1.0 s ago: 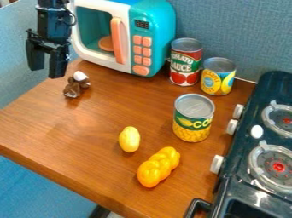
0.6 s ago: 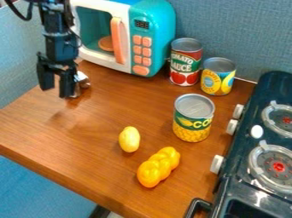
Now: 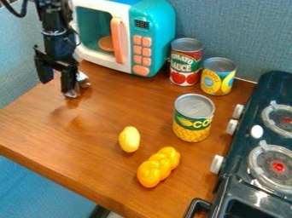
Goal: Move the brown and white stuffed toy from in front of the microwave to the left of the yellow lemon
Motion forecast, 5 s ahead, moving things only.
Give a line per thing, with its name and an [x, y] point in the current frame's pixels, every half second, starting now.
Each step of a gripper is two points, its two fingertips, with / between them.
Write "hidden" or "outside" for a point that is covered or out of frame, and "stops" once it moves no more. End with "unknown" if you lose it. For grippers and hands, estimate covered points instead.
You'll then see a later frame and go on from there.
brown and white stuffed toy: [77, 85] [76, 85] [76, 85] [75, 83] [63, 86] [71, 117] [78, 131] [81, 137] stops
black robot gripper: [47, 81]/[67, 91] [57, 79]/[79, 85] [56, 89]/[78, 96] [60, 92]/[70, 96] [46, 99]/[55, 103] [51, 127]/[60, 131] [57, 138]/[66, 142] [59, 140]/[72, 148] [62, 122]/[81, 135] [81, 88]/[100, 100] [103, 85]/[123, 96]

